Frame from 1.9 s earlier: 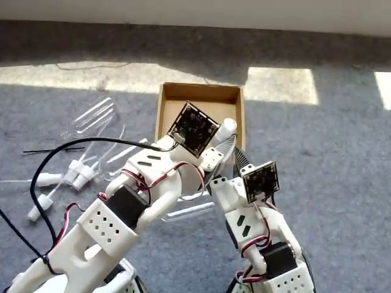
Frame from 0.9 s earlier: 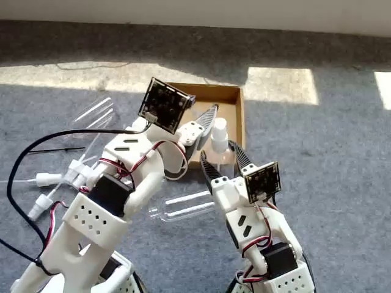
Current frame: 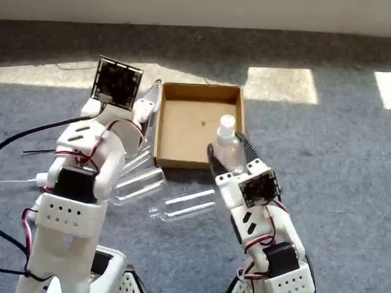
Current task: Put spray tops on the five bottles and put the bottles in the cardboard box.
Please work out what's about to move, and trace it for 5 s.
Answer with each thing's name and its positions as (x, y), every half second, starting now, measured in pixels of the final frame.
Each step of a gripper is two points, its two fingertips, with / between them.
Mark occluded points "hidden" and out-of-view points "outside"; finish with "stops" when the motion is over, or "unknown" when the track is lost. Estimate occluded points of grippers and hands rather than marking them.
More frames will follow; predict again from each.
clear plastic bottle: (230, 156) (250, 93) (228, 70) (229, 79) (229, 85) (230, 81) (230, 86) (233, 84) (232, 85) (233, 87) (233, 93)
white spray top: (227, 130) (254, 63) (235, 40) (238, 52) (236, 59) (238, 53) (238, 60) (244, 59) (243, 59) (245, 62) (246, 69)
left gripper: (134, 78)/(159, 80) (124, 140)/(140, 145) (114, 145)/(130, 148) stops
right gripper: (210, 145)/(238, 133) (231, 80)/(261, 73) (216, 57)/(244, 54) (218, 68)/(245, 65) (218, 73)/(244, 70) (219, 65)/(244, 63) (219, 73)/(244, 70) (223, 71)/(249, 69) (222, 73)/(250, 68) (223, 72)/(252, 68) (225, 71)/(259, 67)

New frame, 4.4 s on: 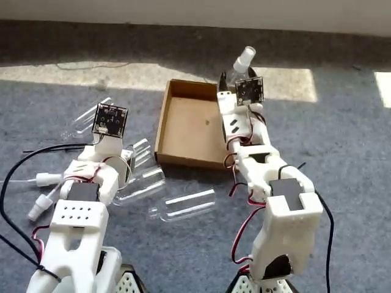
clear plastic bottle: (233, 86) (233, 92) (235, 95) (234, 95) (232, 96) stops
white spray top: (244, 60) (246, 67) (251, 71) (250, 71) hidden hidden hidden (238, 72) stops
left gripper: (114, 145)/(130, 148) (114, 145)/(130, 148) (114, 145)/(130, 148) (114, 145)/(130, 148) (114, 145)/(130, 148) (114, 145)/(130, 148) (80, 152)/(100, 154) (29, 162)/(54, 161) outside outside outside
right gripper: (223, 72)/(250, 68) (224, 72)/(258, 67) (224, 78)/(260, 73) (225, 76)/(261, 71) (225, 63)/(263, 59) (226, 48)/(264, 43) (215, 85)/(250, 75) (189, 161)/(217, 145) (183, 225)/(194, 198) (184, 230)/(193, 203) (183, 231)/(195, 205)

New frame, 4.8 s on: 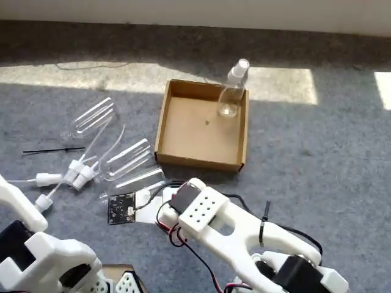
white spray top: (42, 205) (42, 205) (42, 205) (42, 205) (39, 203) (35, 201) (31, 198) (28, 195) (27, 195) (28, 196) (32, 202)
left gripper: outside outside (17, 191)/(40, 197) (30, 200)/(53, 208) (29, 200)/(45, 207) (27, 196)/(39, 204) (26, 193)/(35, 202) (24, 190)/(31, 199) (24, 189)/(30, 199) (26, 190)/(32, 201) (31, 195)/(34, 208)
right gripper: (184, 233)/(192, 206) (182, 229)/(199, 204) (181, 226)/(205, 202) stops

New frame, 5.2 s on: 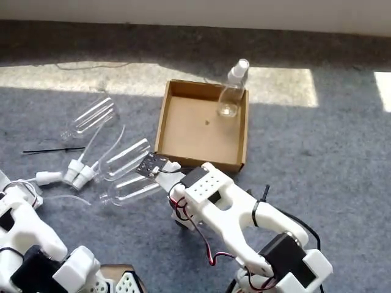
clear plastic bottle: (194, 212) (194, 212) (194, 212) (194, 212) (194, 212) (194, 212) (194, 212) (194, 212) (194, 212) (194, 211) (187, 194)
white spray top: (32, 202) (28, 209) hidden (28, 217) (26, 214) hidden hidden hidden hidden hidden hidden
left gripper: (31, 195)/(34, 208) (23, 208)/(35, 206) (18, 211)/(32, 209) (21, 215)/(44, 219) (20, 209)/(49, 206) (23, 209)/(52, 207) (26, 209)/(55, 209) (25, 211)/(55, 213) (26, 212)/(53, 215) (12, 217)/(26, 217) (9, 163)/(26, 163)
right gripper: (181, 225)/(205, 204) (181, 225)/(205, 204) (181, 225)/(205, 204) (181, 225)/(205, 204) (181, 225)/(205, 204) (181, 225)/(205, 204) (181, 225)/(205, 204) (181, 225)/(205, 204) (181, 225)/(205, 204) (180, 223)/(205, 203) (175, 197)/(197, 178)

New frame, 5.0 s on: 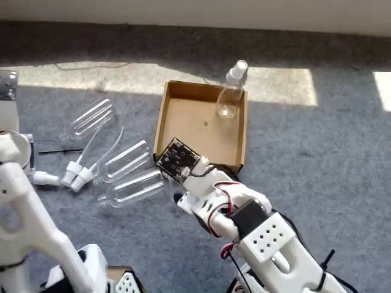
clear plastic bottle: (187, 194) (187, 186) (188, 177) (189, 170) (193, 171) (192, 171) (190, 171) (188, 171) (187, 169) (195, 161) (200, 154)
white spray top: hidden hidden hidden (184, 73) (177, 78) (193, 90) (188, 87) (183, 84) (180, 84) (186, 100) (189, 116)
left gripper: (9, 163)/(26, 163) (70, 126)/(90, 129) (130, 90)/(154, 94) (176, 61)/(203, 67) (168, 67)/(196, 73) (186, 80)/(211, 88) (181, 77)/(206, 84) (175, 74)/(201, 80) (172, 75)/(198, 80) (179, 92)/(203, 97) (182, 110)/(205, 116)
right gripper: (175, 197)/(197, 178) (171, 187)/(193, 168) (167, 178)/(190, 158) (166, 171)/(190, 150) (173, 170)/(198, 154) (173, 175)/(197, 156) (170, 173)/(195, 156) (167, 172)/(193, 155) (166, 168)/(192, 152) (173, 155)/(200, 142) (179, 144)/(206, 133)

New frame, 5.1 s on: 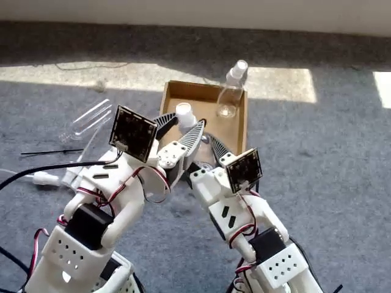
clear plastic bottle: (200, 153) (200, 153) (200, 153) (200, 153) (207, 149) (224, 140) (232, 115) (228, 115) (232, 119) (236, 116) (236, 115)
white spray top: (187, 120) (189, 124) (189, 124) (190, 125) (199, 121) (219, 112) (230, 84) (225, 85) (231, 92) (240, 89) (241, 89)
left gripper: (178, 114)/(204, 120) (165, 103)/(194, 115) (158, 91)/(183, 100) (166, 94)/(191, 105) (159, 87)/(185, 97) (124, 79)/(153, 85) (93, 143)/(113, 145) (87, 166)/(106, 167) stops
right gripper: (178, 144)/(205, 133) (178, 143)/(205, 132) (178, 143)/(205, 132) (178, 144)/(205, 132) (186, 139)/(214, 129) (204, 127)/(235, 122) (213, 101)/(244, 97) (210, 102)/(241, 100) (216, 107)/(245, 106) (222, 105)/(250, 104) (222, 104)/(250, 103)

